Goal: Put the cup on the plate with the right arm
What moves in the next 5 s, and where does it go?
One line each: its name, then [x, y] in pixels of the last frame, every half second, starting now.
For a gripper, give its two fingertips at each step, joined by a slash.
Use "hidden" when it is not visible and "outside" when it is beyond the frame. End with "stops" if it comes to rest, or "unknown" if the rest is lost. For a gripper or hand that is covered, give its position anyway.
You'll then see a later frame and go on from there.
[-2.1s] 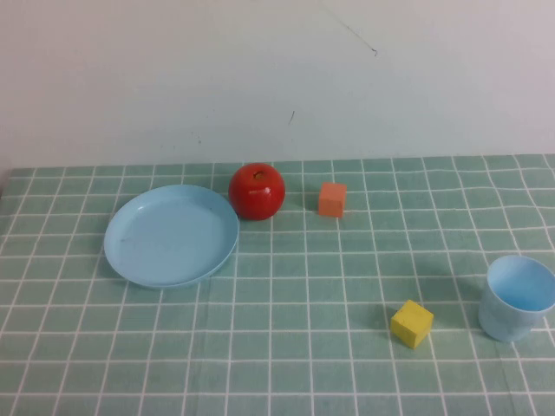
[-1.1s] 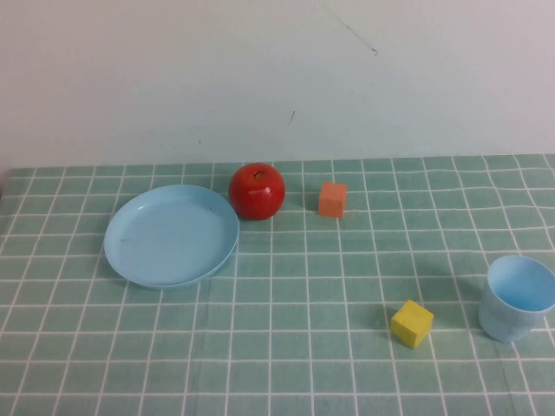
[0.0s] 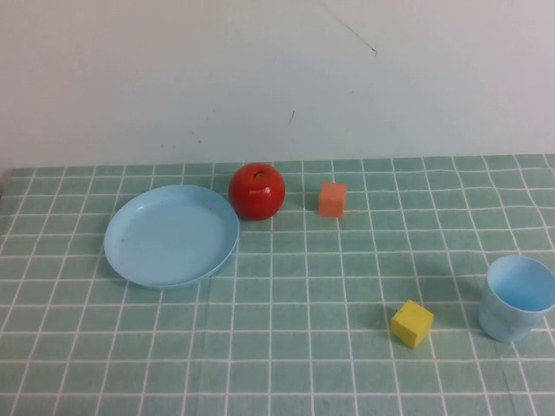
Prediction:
light blue cup: [517, 297] [517, 297] [517, 297] [517, 297] [517, 297] [517, 297] [502, 253] [343, 186] [232, 188] [209, 210] [205, 214]
robot's right gripper: outside outside outside outside outside [536, 276]/outside [528, 253]/[529, 253] [359, 150]/[360, 149] [234, 159]/[235, 158] [219, 194]/[220, 193] [216, 204]/[227, 192]

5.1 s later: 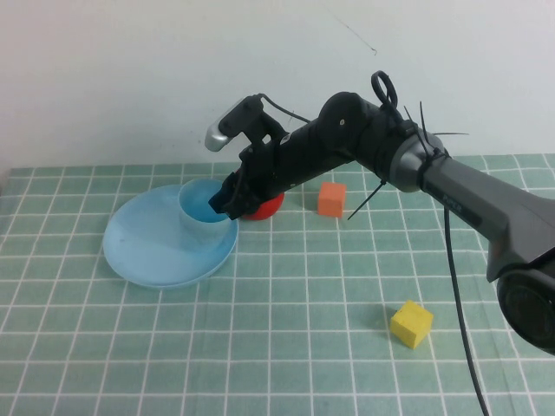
robot's right gripper: [216, 204]/[228, 190] [200, 169]/[213, 153] [266, 81]/[269, 78] outside outside outside outside outside outside outside outside

